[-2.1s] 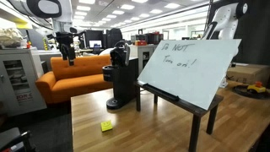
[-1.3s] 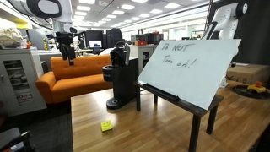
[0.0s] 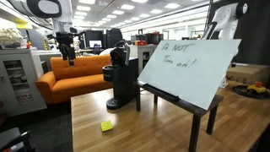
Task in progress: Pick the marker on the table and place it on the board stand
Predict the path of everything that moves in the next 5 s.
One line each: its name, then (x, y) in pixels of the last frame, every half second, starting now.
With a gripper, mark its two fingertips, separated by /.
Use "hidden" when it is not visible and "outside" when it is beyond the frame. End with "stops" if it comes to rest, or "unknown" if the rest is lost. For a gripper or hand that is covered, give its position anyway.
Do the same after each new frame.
gripper: (72, 65)/(66, 60) (72, 65)/(66, 60) (72, 65)/(66, 60) (72, 65)/(66, 60) (72, 65)/(66, 60) (72, 65)/(66, 60) (71, 68)/(65, 63) (64, 76)/(59, 70) (53, 88)/(51, 80) (44, 96)/(44, 87) (44, 97)/(44, 87)

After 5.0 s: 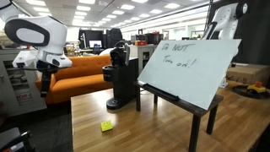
gripper: (44, 97)/(44, 87) (44, 97)/(44, 87) (44, 97)/(44, 87) (46, 96)/(46, 87) (60, 91)/(58, 82) (71, 92)/(70, 83) (80, 101)/(81, 89) (94, 115)/(94, 100) (104, 133)/(103, 115) (106, 136)/(106, 117) (106, 136)/(106, 117)

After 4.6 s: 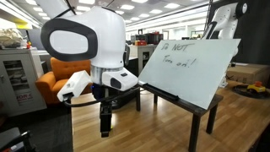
gripper: (106, 136)/(106, 117) (106, 136)/(106, 118) (109, 150)/(108, 131) outside/(114, 145) outside/(118, 149) outside/(119, 150) outside outside outside outside (117, 143)/(117, 140)

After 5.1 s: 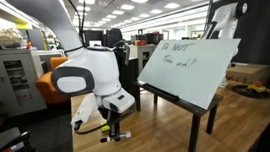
black and white marker: (116, 137) (119, 122) (119, 120) (122, 111) (129, 91) (136, 79) (146, 77) (154, 81) (159, 86) (156, 85) (154, 86)
gripper: (118, 141)/(118, 137) (121, 125)/(121, 121) (121, 124)/(121, 121) (123, 120)/(123, 117) (131, 90)/(131, 87) (138, 82)/(138, 78) (147, 80)/(148, 76) (156, 85)/(156, 81) (161, 91)/(162, 87) (155, 89)/(156, 85) (155, 89)/(156, 86)

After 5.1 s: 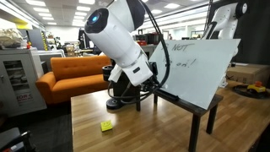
black and white marker: (154, 86) (154, 87) (159, 89) (163, 90) (165, 91) stops
gripper: (155, 89)/(156, 86) (157, 90)/(158, 87) (160, 92)/(162, 89) (163, 92)/(164, 88) (163, 94)/(165, 87) (160, 94)/(165, 78) (151, 90)/(155, 73) (132, 98)/(136, 81) (120, 106)/(123, 89) (115, 112)/(115, 95) (114, 111)/(113, 95)

